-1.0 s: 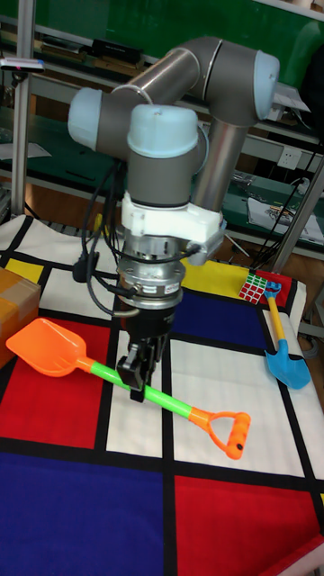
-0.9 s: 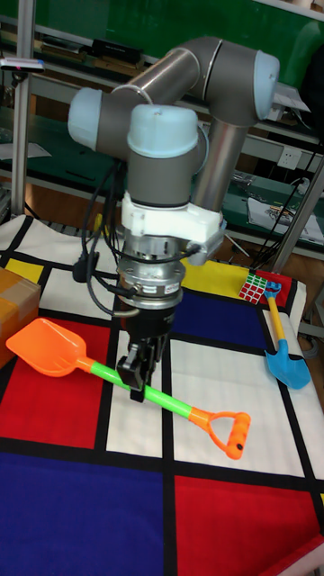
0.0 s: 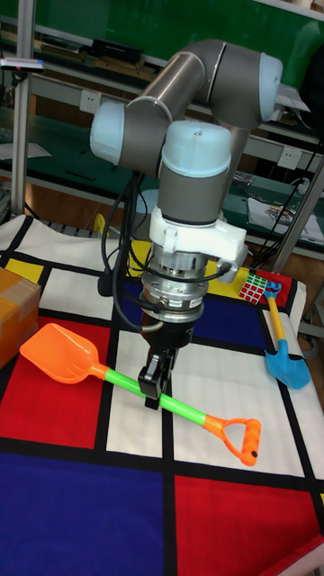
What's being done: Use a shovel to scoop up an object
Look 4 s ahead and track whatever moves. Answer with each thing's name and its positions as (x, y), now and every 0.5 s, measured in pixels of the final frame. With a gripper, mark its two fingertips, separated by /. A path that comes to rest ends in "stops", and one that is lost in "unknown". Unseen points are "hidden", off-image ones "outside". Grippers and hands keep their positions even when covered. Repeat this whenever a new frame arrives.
orange and green toy shovel: (138, 389) (135, 390) (131, 394) (126, 408) (119, 405) (115, 401) (117, 408) (119, 415) (120, 420)
black two-finger gripper: (151, 407)/(157, 393) (149, 410)/(154, 396) (146, 414)/(151, 400) (141, 428)/(146, 414) (134, 425)/(140, 411) (128, 421)/(135, 407) (132, 427)/(141, 406) (136, 432)/(148, 404) (138, 435)/(151, 403)

